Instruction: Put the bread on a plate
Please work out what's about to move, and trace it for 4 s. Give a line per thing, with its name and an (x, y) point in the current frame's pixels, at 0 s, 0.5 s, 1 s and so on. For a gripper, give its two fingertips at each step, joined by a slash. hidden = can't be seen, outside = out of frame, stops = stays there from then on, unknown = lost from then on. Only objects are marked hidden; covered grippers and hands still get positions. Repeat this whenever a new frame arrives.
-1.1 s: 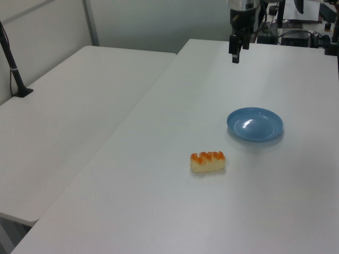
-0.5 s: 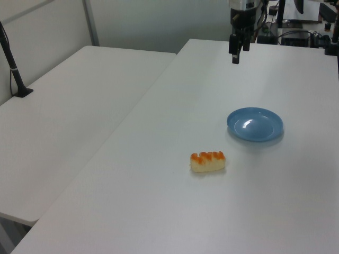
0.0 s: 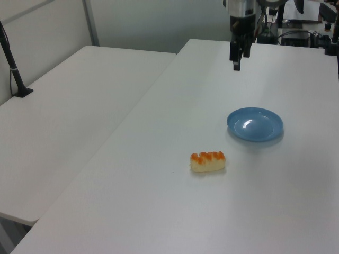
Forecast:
toasted bread roll: (208, 162) (208, 162) (208, 162) (208, 162) (205, 160) (219, 142) (241, 115) (255, 124) (258, 127)
gripper: (246, 60)/(238, 72) (235, 101)/(231, 115) (223, 143)/(222, 161) (213, 152)/(213, 170) (209, 156)/(208, 169) (209, 129)/(207, 140) (243, 110)/(243, 119) (257, 116)/(257, 127) (253, 95)/(250, 109)

